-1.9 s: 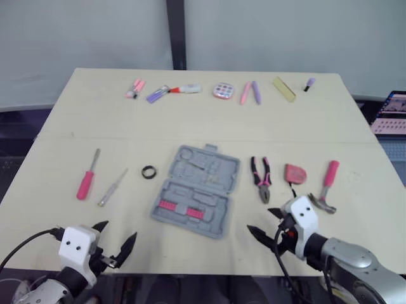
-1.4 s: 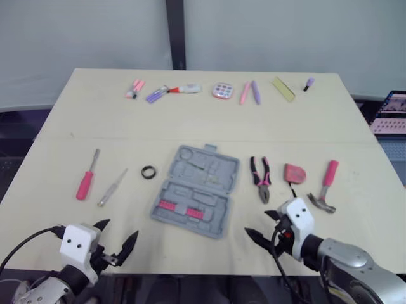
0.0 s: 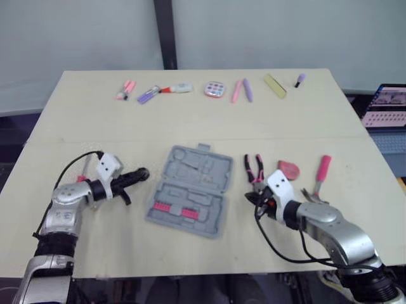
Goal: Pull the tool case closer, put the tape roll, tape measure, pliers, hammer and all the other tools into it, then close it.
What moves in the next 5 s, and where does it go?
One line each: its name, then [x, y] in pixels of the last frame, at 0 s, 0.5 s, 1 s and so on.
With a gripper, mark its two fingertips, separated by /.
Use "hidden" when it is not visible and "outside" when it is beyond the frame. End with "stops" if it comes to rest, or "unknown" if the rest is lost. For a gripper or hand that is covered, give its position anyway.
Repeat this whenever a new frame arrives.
grey tool case: [191, 191] [191, 191] [191, 191] [192, 197] [197, 212] [201, 225] [203, 233] [204, 237] stops
left gripper: [147, 172]/[148, 174] [157, 176]/[159, 178] [164, 177]/[166, 179] [166, 185]/[167, 186] [166, 204]/[168, 205] [167, 218]/[168, 219] [168, 226]/[169, 227] [169, 230]/[170, 232] [169, 231]/[170, 233] [166, 231]/[168, 233] [164, 231]/[165, 232]
right gripper: [246, 194]/[245, 196] [240, 195]/[238, 197] [229, 196]/[228, 198] [226, 198]/[225, 199] [230, 209]/[229, 210] [234, 219]/[232, 221] [236, 225]/[235, 227] [237, 229]/[236, 231] [238, 231]/[237, 232] [243, 229]/[241, 231] [249, 227]/[247, 229]

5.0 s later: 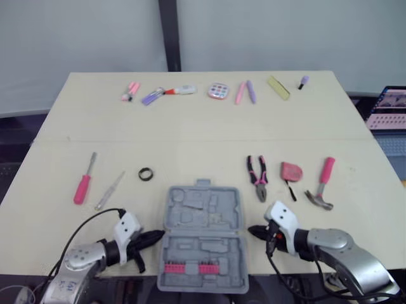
left gripper: [164, 231]/[165, 232] [152, 229]/[153, 231] [155, 229]/[157, 231] [120, 236]/[122, 238] [97, 232]/[119, 253] [101, 227]/[123, 246] [107, 213]/[126, 234] [118, 190]/[133, 212] [131, 170]/[141, 194] [140, 170]/[148, 193] [146, 170]/[152, 193]
right gripper: [249, 227]/[247, 229] [255, 225]/[254, 227] [256, 229]/[255, 231] [271, 227]/[270, 229] [277, 228]/[268, 253] [264, 210]/[254, 240] [256, 206]/[247, 238] [255, 203]/[245, 233] stops

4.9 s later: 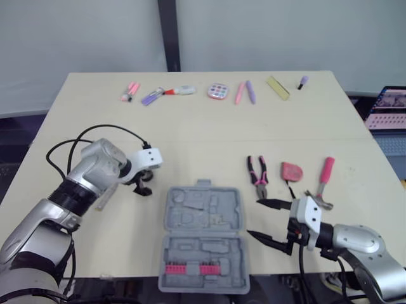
black tape roll: [147, 174] [146, 177] [143, 181] [133, 178] [153, 190] [165, 192] [170, 193] [177, 192] [178, 192] stops
left gripper: [145, 170]/[152, 193] [146, 174]/[151, 192] [143, 179]/[145, 185] [133, 179]/[136, 184] [153, 192]/[155, 198] [165, 194]/[168, 200] [170, 194]/[172, 200] [177, 192]/[179, 197] [179, 193]/[181, 198] stops
right gripper: [256, 201]/[247, 231] [256, 202]/[247, 231] [256, 203]/[247, 232] [256, 200]/[246, 230] [259, 202]/[249, 232] [263, 204]/[252, 234] [263, 207]/[252, 236] stops

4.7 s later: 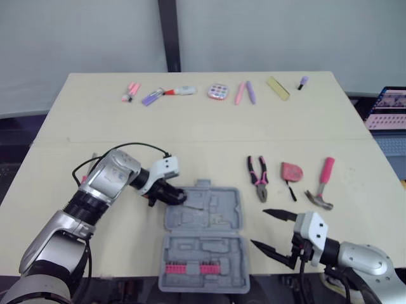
left gripper: [181, 195]/[181, 201] [179, 190]/[182, 199] [178, 185]/[182, 197] [176, 181]/[181, 194] [180, 182]/[186, 197] [181, 184]/[186, 200] [181, 184]/[186, 201] [158, 196]/[165, 212] [128, 223]/[144, 242] [111, 239]/[131, 261] [128, 222]/[146, 246]
right gripper: [263, 210]/[250, 239] [262, 209]/[250, 238] [262, 207]/[249, 236] [261, 205]/[249, 235] [262, 208]/[250, 237] [263, 209]/[250, 238] [263, 208]/[251, 237] [261, 205]/[249, 234] [261, 213]/[250, 242] [261, 219]/[251, 249] [268, 214]/[256, 241]

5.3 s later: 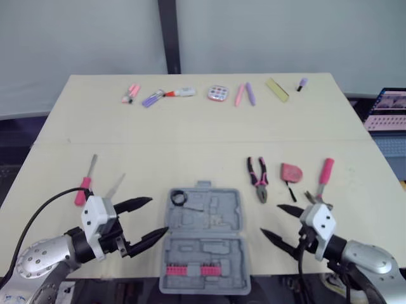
pink tape measure: [292, 174] [292, 174] [292, 174] [292, 173] [290, 172] [289, 177] [282, 198] [278, 221] [276, 234] [276, 240] [277, 240]
left gripper: [153, 199]/[169, 227] [160, 198]/[176, 225] [159, 196]/[175, 223] [159, 194]/[177, 221] [159, 197]/[177, 223] [158, 198]/[177, 225] [158, 203]/[175, 232] [162, 214]/[176, 247] [167, 220]/[177, 259] [169, 222]/[177, 264] [169, 222]/[176, 265]
right gripper: [277, 205]/[260, 228] [291, 182]/[271, 187] [294, 180]/[274, 187] [293, 180]/[275, 183] [288, 180]/[282, 182] [289, 188]/[285, 190] [284, 210]/[280, 213] [281, 235]/[278, 237] [280, 250]/[276, 253] [285, 254]/[279, 260] [295, 249]/[285, 262]

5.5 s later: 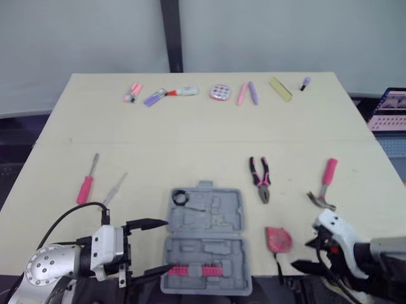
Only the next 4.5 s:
pink tape measure: [278, 241] [278, 241] [278, 240] [279, 239] [279, 232] [261, 216] [235, 199] [225, 197] stops
left gripper: [169, 223]/[175, 265] [171, 227]/[174, 272] [171, 225]/[173, 271] [171, 224]/[173, 270] [169, 224]/[172, 268] [160, 217]/[165, 259] [149, 210]/[156, 247] [149, 212]/[156, 249] stops
right gripper: [304, 244]/[291, 264] [288, 221]/[288, 250] [281, 221]/[282, 252] [278, 222]/[278, 252] [278, 218]/[277, 245] [262, 204]/[262, 228] [237, 188]/[239, 210] [226, 187]/[229, 208] stops

